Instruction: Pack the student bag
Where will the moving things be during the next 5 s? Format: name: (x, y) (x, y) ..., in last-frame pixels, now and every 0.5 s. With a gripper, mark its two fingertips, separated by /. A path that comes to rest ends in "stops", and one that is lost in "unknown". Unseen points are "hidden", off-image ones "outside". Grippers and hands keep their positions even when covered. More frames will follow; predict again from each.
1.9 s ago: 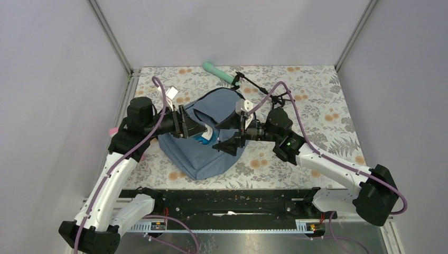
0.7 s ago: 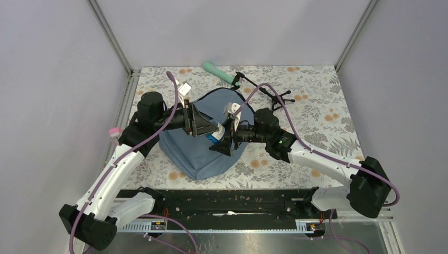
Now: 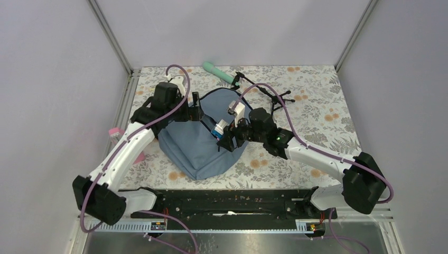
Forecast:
small blue and white container: (220, 130) (220, 126) (211, 123) (207, 123) (206, 124) (206, 125) (206, 127) (206, 128) (206, 129) (206, 129) hidden
robot's left gripper: (183, 114)/(203, 113) (188, 115)/(203, 116) (195, 120)/(196, 120) stops
robot's right gripper: (217, 143)/(225, 133) (218, 139)/(227, 130) (212, 136)/(220, 127) (208, 136)/(218, 129) (207, 135)/(218, 129) (210, 129)/(219, 124) (205, 131)/(215, 126) (199, 130)/(207, 127) (201, 130)/(212, 125) (207, 126)/(211, 125) (198, 124)/(201, 123)

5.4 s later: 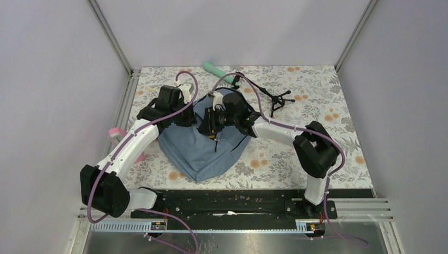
blue-grey backpack: (205, 135) (205, 135) (206, 135) (207, 135) (207, 135) (207, 135) (207, 134) (214, 135) (218, 137) stops
robot's left gripper: (196, 122)/(197, 122) (194, 122)/(200, 123) (195, 115)/(211, 123) (210, 150)/(222, 154) (213, 150)/(221, 151) (216, 148)/(216, 148) (212, 144)/(212, 144) (209, 130)/(210, 130) (215, 122)/(215, 122) (202, 123)/(219, 131) (200, 123)/(216, 132)
robot's right gripper: (197, 132)/(200, 131) (202, 138)/(207, 135) (226, 142)/(238, 136) (244, 148)/(256, 149) (238, 147)/(249, 149) (234, 148)/(246, 151) (235, 150)/(235, 150) (240, 150)/(240, 150) (245, 153)/(249, 153) (242, 153)/(255, 145) (218, 138)/(223, 131)

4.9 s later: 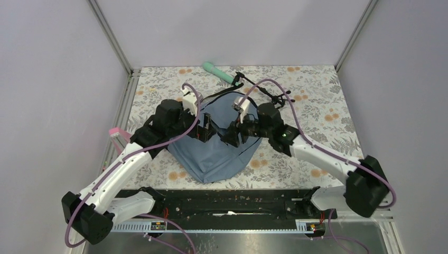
robot's left gripper: (200, 122)/(217, 130) (200, 123)/(217, 132) (200, 123)/(217, 132) (202, 124)/(218, 134) (219, 141)/(234, 155) (219, 139)/(233, 145) (227, 143)/(230, 144) (224, 146)/(224, 146) (222, 147)/(222, 147) (219, 148)/(221, 148) (212, 145)/(225, 151)
robot's right gripper: (221, 139)/(226, 130) (219, 142)/(223, 135) (221, 142)/(224, 137) (224, 138)/(224, 138) (226, 136)/(226, 136) (225, 138)/(225, 138) (225, 139)/(225, 139) (219, 136)/(219, 136) (216, 134)/(216, 134) (214, 134)/(214, 134) (218, 130)/(218, 130)

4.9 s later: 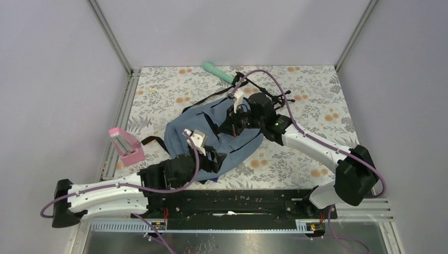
robot's left gripper: (213, 147)/(226, 153) (217, 137)/(225, 142) (213, 129)/(220, 132) (216, 127)/(220, 129) (220, 130)/(220, 130) (219, 130)/(219, 130) (217, 130)/(217, 130) (217, 128)/(217, 128) (213, 124)/(214, 124) (208, 118)/(208, 118) (206, 113)/(206, 113)
robot's right gripper: (218, 129)/(218, 129) (218, 133)/(218, 133) (218, 135)/(218, 135) (219, 136)/(219, 136) (219, 136)/(219, 136) (222, 140)/(229, 128) (219, 144)/(230, 133) (221, 143)/(222, 141) (222, 142)/(222, 142) (223, 145)/(223, 145) (227, 148)/(227, 148)

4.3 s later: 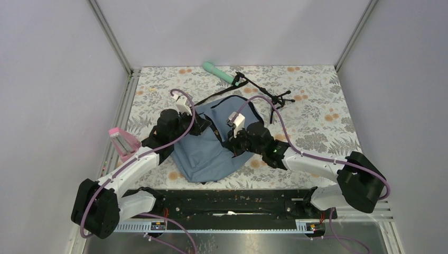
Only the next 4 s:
robot's left gripper: (210, 121)/(210, 121) (207, 114)/(207, 114) (205, 111)/(205, 111) (205, 107)/(205, 107) (205, 111)/(205, 111) (204, 95)/(204, 95) (198, 76)/(199, 76) (185, 82)/(202, 78) (160, 91)/(180, 85)
robot's right gripper: (222, 144)/(222, 144) (226, 148)/(226, 148) (228, 150)/(228, 150) (231, 150)/(231, 150) (232, 149)/(232, 149) (227, 143)/(227, 143) (215, 138)/(220, 135) (225, 124)/(241, 116) (276, 114)/(294, 116)

